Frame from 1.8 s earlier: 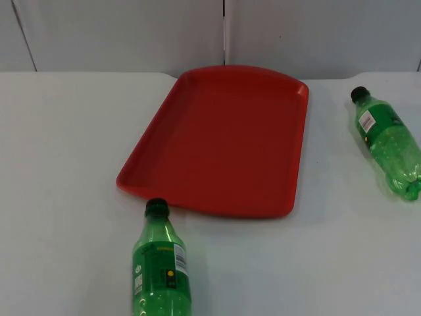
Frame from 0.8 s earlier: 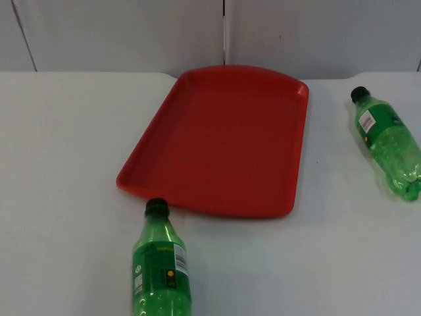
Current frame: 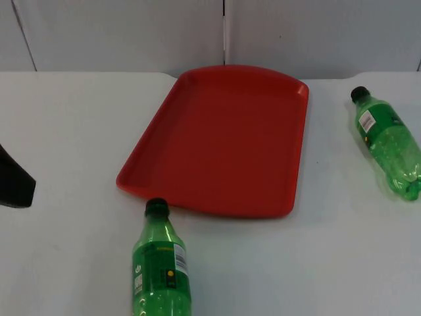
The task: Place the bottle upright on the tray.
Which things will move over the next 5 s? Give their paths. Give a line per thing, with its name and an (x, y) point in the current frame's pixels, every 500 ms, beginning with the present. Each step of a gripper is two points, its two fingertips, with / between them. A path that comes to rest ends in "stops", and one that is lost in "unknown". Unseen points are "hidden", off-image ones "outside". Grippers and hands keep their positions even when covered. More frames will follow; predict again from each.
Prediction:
green plastic bottle: (162, 283) (162, 283) (162, 283) (162, 283) (162, 283) (162, 283) (162, 283) (162, 283) (162, 283) (162, 282) (171, 277)
robot's left gripper: outside/(5, 192) outside/(35, 192) (21, 204)/(104, 195) (74, 255)/(155, 242) (108, 240)/(183, 232) (116, 261)/(191, 250) (129, 272)/(202, 259) (133, 277)/(204, 265) (131, 287)/(202, 278) (140, 284)/(192, 280) (151, 282)/(193, 277)

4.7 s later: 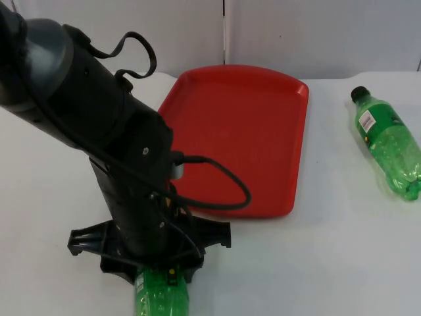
green plastic bottle: (162, 281) (177, 274) (199, 182) (196, 59) (169, 4) (153, 0) (172, 13) (191, 32) (200, 57) (205, 70) (206, 72)
robot's left gripper: (147, 282)/(189, 279) (159, 277)/(201, 271) (190, 167)/(232, 163) outside outside outside outside outside (205, 24)/(232, 36) (206, 33)/(232, 46) (207, 38)/(233, 50)

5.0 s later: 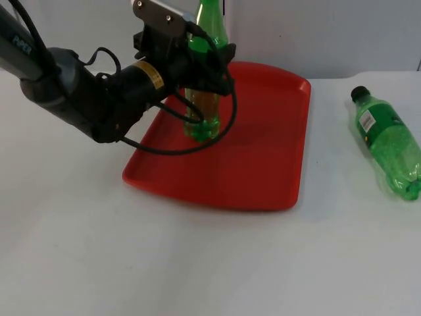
green plastic bottle: (206, 72) (202, 74) (203, 74) (201, 74) (199, 74) stops
robot's left gripper: (207, 38)/(233, 50) (208, 41)/(239, 56) (209, 41)/(245, 61) (205, 45)/(247, 68) (200, 54)/(241, 74) (189, 61)/(230, 81) (181, 75)/(221, 94) (171, 85)/(212, 107) (141, 88)/(187, 108) (112, 35)/(167, 56) outside

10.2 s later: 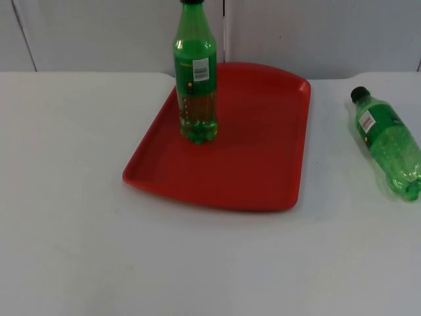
green plastic bottle: (389, 144) (389, 144) (389, 144) (389, 144) (389, 144) (389, 144) (389, 144) (389, 144) (390, 144) (393, 143) (397, 130)
robot's right gripper: outside outside outside outside outside (397, 79)/outside (371, 112)/outside (364, 130)/(414, 128) (359, 128)/(409, 128) (362, 128)/(404, 128) (372, 128)/(400, 129)

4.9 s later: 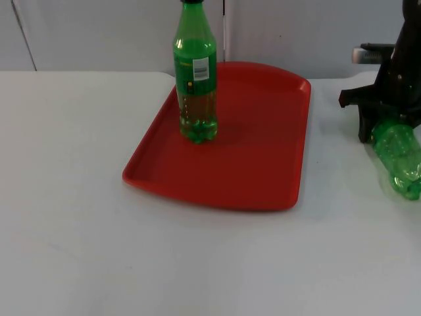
green plastic bottle: (395, 142) (406, 84) (420, 0) hidden hidden (408, 0) (347, 0) (305, 0) (284, 7) (280, 39) (280, 53)
robot's right gripper: (372, 128)/(400, 129) (383, 76)/(410, 75) outside outside outside outside outside outside outside (267, 5)/(291, 1) (267, 19)/(291, 15)

